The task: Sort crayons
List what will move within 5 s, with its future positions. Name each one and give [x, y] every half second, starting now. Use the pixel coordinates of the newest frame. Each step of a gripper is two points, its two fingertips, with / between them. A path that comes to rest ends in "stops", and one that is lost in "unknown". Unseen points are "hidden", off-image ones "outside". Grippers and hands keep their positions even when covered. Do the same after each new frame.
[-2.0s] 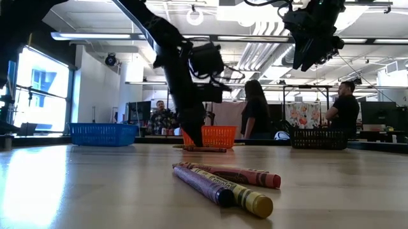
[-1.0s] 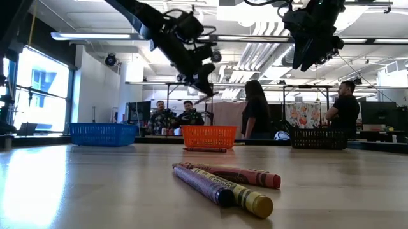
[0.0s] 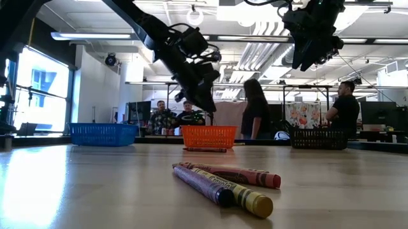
red crayon: [205, 149] [205, 149] [205, 149] [205, 149] [205, 149] [206, 141] [209, 105] [211, 54] [203, 37] [197, 36] [199, 31]
robot's left gripper: [213, 113]/[216, 112] [201, 109]/[200, 108] [204, 125]/[203, 124] [208, 147]/[206, 147] [203, 159]/[202, 160] [203, 158]/[203, 158] [230, 87]/[230, 87] [222, 37]/[222, 37] [206, 36]/[206, 36] [197, 37]/[197, 37] [202, 32]/[202, 32]
robot's right gripper: [294, 69]/[300, 72] [294, 69]/[300, 72] [294, 69]/[300, 72] [293, 69]/[299, 71] [293, 69]/[299, 71] [293, 69]/[299, 71] [286, 66]/[293, 69] [277, 61]/[285, 66] [237, 47]/[243, 54] [207, 32]/[213, 40] [204, 25]/[209, 34]

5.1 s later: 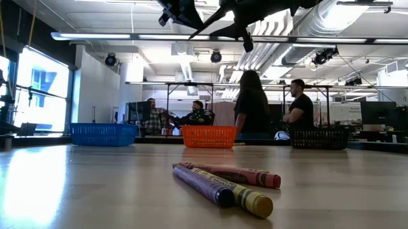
robot's left gripper: [203, 30]/[203, 30] [206, 28]/[206, 28] [208, 26]/[208, 26] [213, 19]/[215, 17] [211, 13]/[214, 12] [206, 14]/[209, 12] [197, 37]/[200, 34] [189, 46]/[193, 44] [167, 48]/[170, 47] [159, 52]/[162, 51] [159, 52]/[161, 52]
robot's right gripper: [204, 25]/[209, 34] [204, 21]/[208, 29] [206, 24]/[206, 25] [230, 43]/[231, 44] [298, 102]/[298, 102] [302, 118]/[309, 119] [277, 98]/[282, 101] [258, 104]/[259, 105] [248, 127]/[245, 126] [237, 138]/[232, 136] [237, 149]/[235, 148]

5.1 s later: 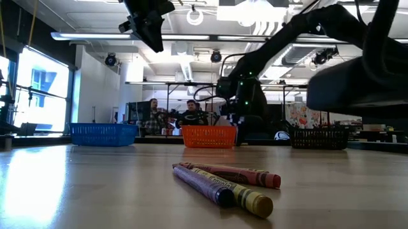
yellow crayon: [236, 144] [220, 120] [205, 96] hidden hidden hidden hidden hidden hidden hidden hidden
robot's left gripper: [159, 52]/[162, 52] [159, 52]/[162, 52] [159, 52]/[162, 52] [158, 53]/[161, 52] [137, 60]/[139, 60] [95, 72]/[95, 71] [108, 61]/[108, 59] [114, 43]/[111, 39] [79, 17]/[70, 10] [22, 4]/outside [22, 6]/outside
robot's right gripper: [238, 151]/[236, 150] [233, 144]/[233, 144] [204, 96]/[204, 96] [208, 120]/[208, 120] [233, 107]/[235, 109] [240, 66]/[242, 70] [275, 77]/[277, 85] [319, 95]/[312, 104] [253, 100]/[258, 114] [200, 133]/[220, 138] [212, 156]/[232, 158]

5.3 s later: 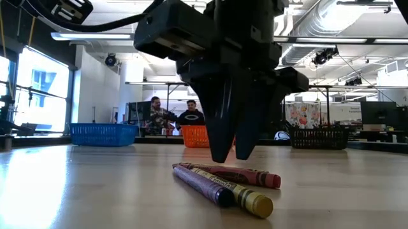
pale yellow crayon: [224, 172] [208, 174] [196, 174] [197, 174] [205, 173] [210, 172] [217, 172] [231, 171] [234, 172] [231, 122] [222, 96]
red crayon: [228, 174] [216, 177] [207, 179] [208, 179] [214, 177] [218, 176] stops
purple crayon: [203, 185] [179, 189] [166, 190] [167, 190] stops
robot's left gripper: [30, 10]/[14, 2] [29, 14]/[14, 6] [26, 18]/[11, 10] [25, 19]/[9, 11] [24, 19]/[9, 11] [24, 20]/[8, 12] [22, 23]/[6, 16] [20, 25]/[4, 18] [20, 25]/[4, 18] [30, 29]/[16, 23] [64, 40]/[56, 35]
robot's right gripper: [220, 157]/[238, 157] [211, 165]/[230, 165] [174, 156]/[196, 161] [147, 161]/[171, 167] [166, 170]/[188, 172] [162, 165]/[182, 167] [190, 174]/[209, 174] [229, 187]/[248, 185] [240, 185]/[243, 184] [237, 126]/[239, 126] [211, 89]/[212, 89]

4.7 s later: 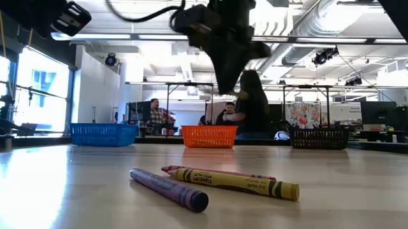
pale yellow crayon: [230, 92] [217, 98] hidden hidden hidden hidden hidden hidden hidden hidden hidden
red crayon: [218, 176] [218, 176] [218, 176] [218, 176] [218, 176] [219, 174] [242, 169] [283, 166] [302, 163] [309, 161] [309, 161]
robot's left gripper: [40, 33]/[28, 28] [83, 40]/[77, 36] [104, 43]/[102, 40] [105, 46]/[103, 42] [87, 50]/[83, 46] [41, 48]/[31, 42] [31, 44]/[21, 38] [41, 46]/[32, 41] stops
robot's right gripper: [226, 96]/[227, 96] [208, 97]/[208, 97] [219, 122]/[221, 122] [220, 104]/[224, 106] [220, 66]/[228, 73] [141, 112]/[164, 127] [147, 152]/[167, 160] [219, 162]/[230, 160] [263, 167]/[271, 163] [301, 165]/[307, 160] [317, 163]/[320, 158]

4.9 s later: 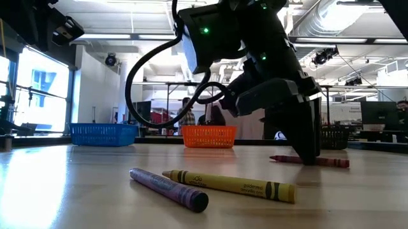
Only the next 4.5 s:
red crayon: [310, 161] [307, 162] [302, 163] [291, 162] [283, 129] [280, 75] [304, 100] [322, 120] hidden hidden
robot's left gripper: [41, 49]/[32, 44] [41, 49]/[32, 44] [42, 48]/[33, 43] [43, 47]/[34, 42] [44, 47]/[35, 42] [58, 50]/[52, 46] [99, 47]/[97, 43] [118, 53]/[118, 50] [134, 43]/[136, 39] [137, 40]/[139, 37]
robot's right gripper: [319, 163]/[322, 158] [295, 165]/[299, 163] [279, 166]/[284, 165] [275, 166]/[277, 166] [259, 110]/[260, 111] [271, 75]/[272, 75] [295, 89]/[296, 89] [314, 122]/[314, 122] [305, 122]/[306, 123] [305, 117]/[309, 119]

